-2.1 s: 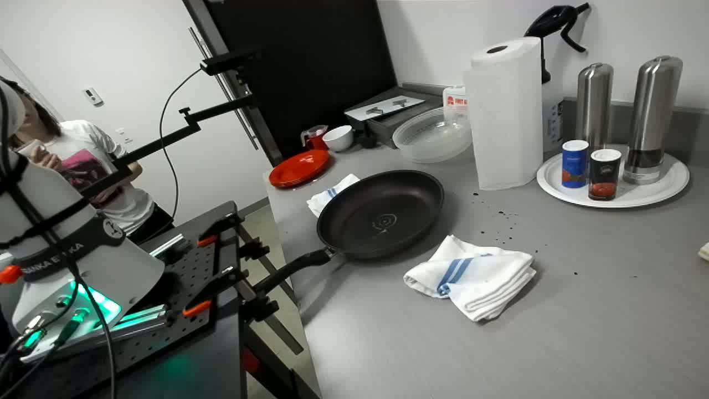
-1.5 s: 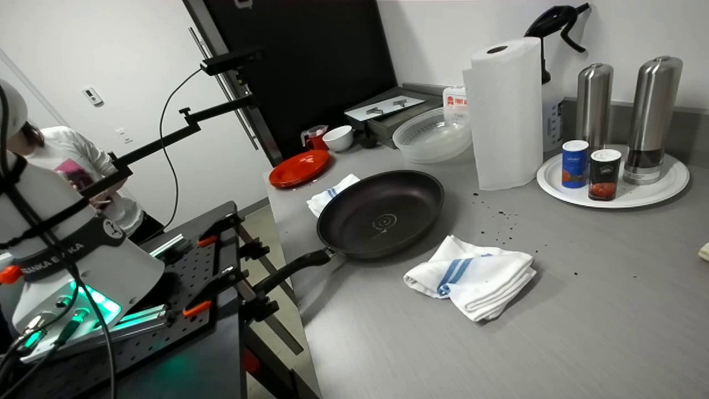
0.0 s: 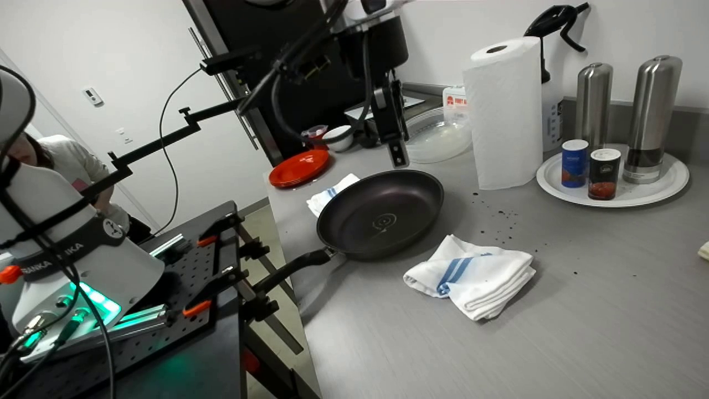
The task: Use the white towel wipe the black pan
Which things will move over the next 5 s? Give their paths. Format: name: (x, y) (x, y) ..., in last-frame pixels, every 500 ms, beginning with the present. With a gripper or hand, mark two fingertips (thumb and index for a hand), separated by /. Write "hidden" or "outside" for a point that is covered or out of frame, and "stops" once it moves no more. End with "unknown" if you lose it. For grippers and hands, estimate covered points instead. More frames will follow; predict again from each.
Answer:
white towel with blue stripes: (471, 277) (471, 277) (471, 277) (471, 277) (471, 277) (471, 276) (473, 273) (492, 254) (506, 225) (472, 146) (409, 117)
human hand on the left: outside outside outside outside outside outside outside outside outside (109, 202)/(117, 205) (122, 196)/(132, 199)
human hand on the right: (99, 204)/(94, 212) (101, 206)/(96, 214) outside outside outside outside outside outside (99, 202)/(94, 209) (98, 189)/(91, 197) (101, 178)/(91, 186)
gripper: (405, 168)/(405, 145) (422, 208)/(423, 179) (454, 229)/(455, 197) (469, 260)/(470, 225) (462, 285)/(465, 249) (453, 296)/(456, 264) (454, 282)/(455, 270) (461, 275)/(461, 268) (486, 234)/(486, 227) (454, 148)/(454, 144) (397, 126)/(397, 122)

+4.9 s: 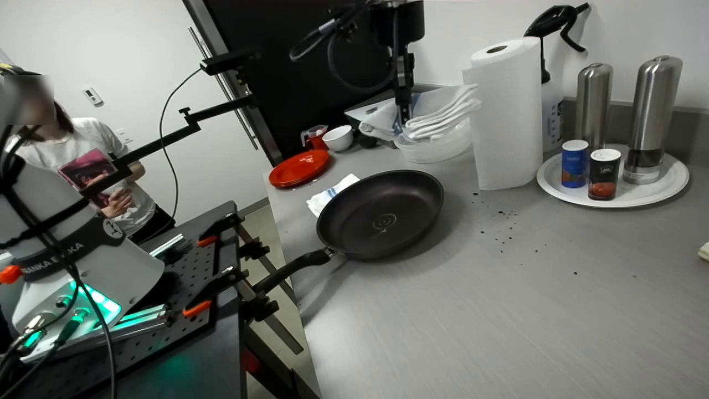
white towel with blue stripes: (420, 114) (381, 125) (376, 157) (376, 187) (373, 209) (372, 216) (381, 218) (385, 227) (386, 232) stops
human hand on the left: (121, 196)/(131, 198) (126, 199)/(137, 203) (142, 219)/(153, 223) (152, 221)/(163, 225) (158, 220)/(169, 224) (160, 222)/(170, 225) (157, 227)/(167, 230) outside outside outside (171, 219)/(182, 221)
human hand on the right: (97, 176)/(87, 184) (109, 182)/(100, 191) (114, 190)/(105, 197) (119, 192)/(110, 199) (120, 190)/(112, 197) stops
gripper: (409, 127)/(409, 123) (371, 133)/(372, 130) (365, 165)/(366, 161) (366, 195)/(368, 191) (363, 216)/(365, 212) (359, 221)/(361, 218) (371, 224)/(373, 221) (376, 235)/(378, 232) (378, 245)/(380, 242) (378, 249)/(380, 246) (371, 241)/(373, 238)

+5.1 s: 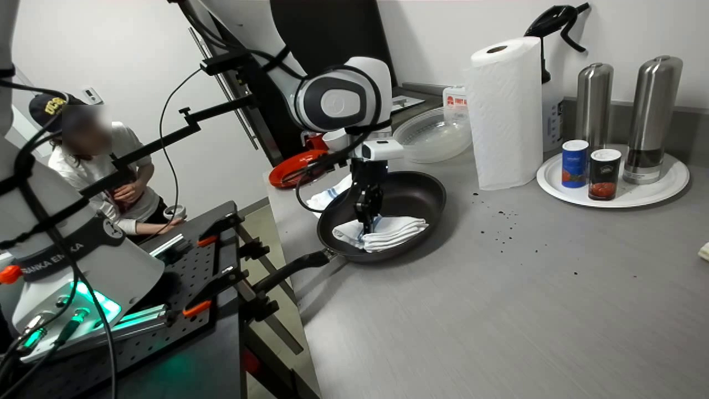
white towel with blue stripes: (380, 233) (376, 211) (371, 201) (369, 198) (370, 201) (368, 203) (367, 202) (367, 207) (369, 216) (376, 227) (382, 236)
human hand on the right: (122, 186)/(113, 194) (125, 186)/(118, 194) (127, 187)/(120, 195) (128, 187)/(120, 195) (130, 190)/(122, 197) (133, 192)/(125, 199) (135, 193)/(126, 200) (133, 193)/(125, 201) (131, 194)/(123, 202) stops
gripper: (370, 238)/(372, 235) (366, 214)/(368, 211) (360, 203)/(363, 200) (358, 197)/(360, 193) (360, 202)/(363, 199) (357, 206)/(360, 203) (356, 205)/(359, 202) (355, 213)/(358, 210) (358, 221)/(360, 218) (368, 237)/(370, 235) (375, 249)/(378, 246)

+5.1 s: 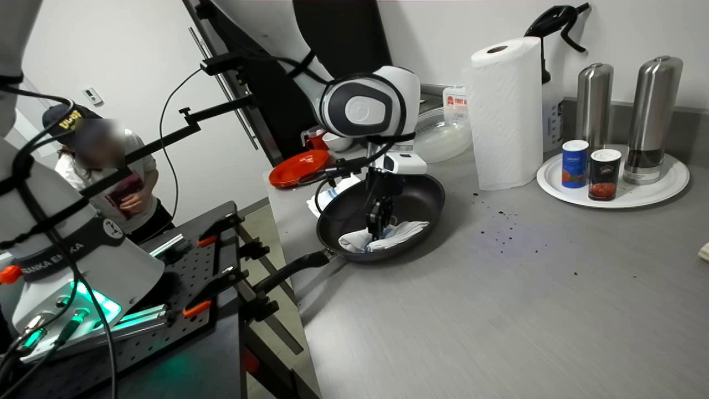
white towel with blue stripes: (382, 236) (392, 241) (402, 223) (413, 186) (418, 193) (414, 237) (429, 265) (454, 276) (472, 279) (487, 279) (502, 278)
human hand on the right: (127, 197)/(120, 205) (123, 193)/(114, 201) (112, 189)/(103, 196) (99, 194)/(91, 201) (96, 198)/(91, 206) (100, 206)/(95, 213) (104, 211)/(100, 217) (104, 211)/(100, 217) (103, 210)/(99, 216) stops
gripper: (376, 250)/(378, 247) (387, 261)/(388, 258) (398, 237)/(399, 235) (401, 189)/(403, 186) (400, 201)/(403, 195) (394, 246)/(396, 237) (408, 272)/(409, 264) (438, 290)/(438, 282) (450, 291)/(450, 283) (469, 287)/(469, 278) (477, 281)/(477, 271)

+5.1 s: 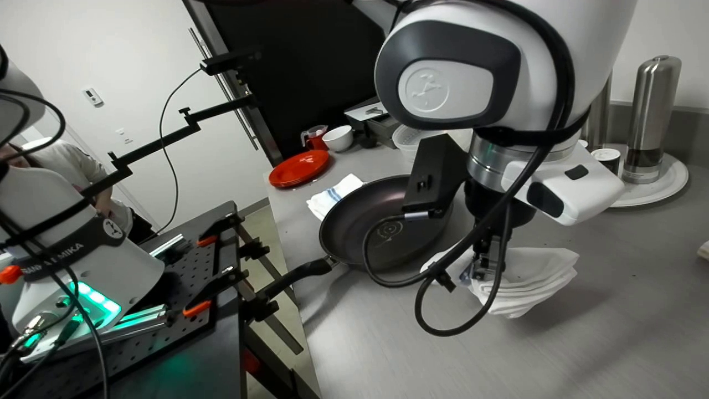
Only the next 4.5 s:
white towel with blue stripes: (504, 278) (495, 282) (473, 296) stops
human hand on the right: (100, 206)/(96, 214) (100, 206)/(96, 214) (95, 199)/(91, 206) (96, 196)/(91, 203) (100, 193)/(94, 202) (109, 188)/(104, 199) (113, 185)/(107, 196) (113, 186)/(107, 197) (99, 195)/(93, 204) outside
gripper: (476, 280)/(476, 271) (470, 283)/(470, 274) (454, 292)/(456, 263) (436, 222)/(437, 179) (368, 120)/(368, 87) (317, 47)/(315, 30) (283, 45)/(290, 29) (263, 64)/(265, 51) stops

